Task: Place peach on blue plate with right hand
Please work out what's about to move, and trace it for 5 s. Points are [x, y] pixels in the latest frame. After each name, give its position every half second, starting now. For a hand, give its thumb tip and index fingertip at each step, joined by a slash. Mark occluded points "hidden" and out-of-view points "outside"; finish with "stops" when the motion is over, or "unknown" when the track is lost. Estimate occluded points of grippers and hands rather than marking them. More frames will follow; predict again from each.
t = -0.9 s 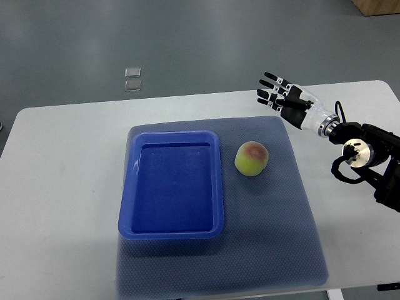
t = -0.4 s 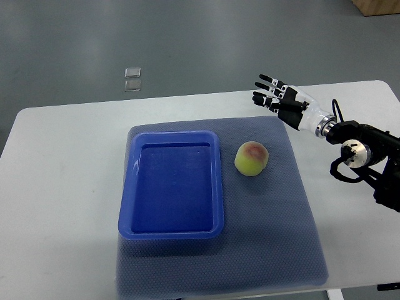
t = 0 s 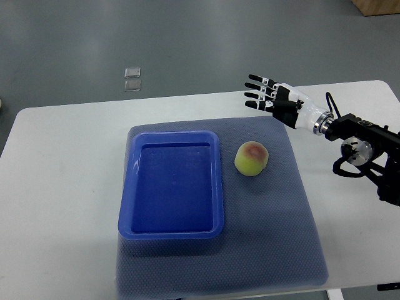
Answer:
yellow-red peach: [251, 159] [251, 159] [251, 159] [251, 159] [251, 159] [250, 159] [243, 148] [209, 142] [175, 169] [169, 186] [169, 189]
black and white robot hand: [246, 104]/[245, 94] [250, 123]/[238, 90] [267, 152]/[231, 119] [268, 164]/[229, 138] [264, 169]/[230, 148] [260, 171]/[231, 154] [252, 162]/[226, 144] [219, 156]/[190, 138] [186, 182]/[156, 166] [184, 196]/[145, 175] [191, 162]/[163, 140]

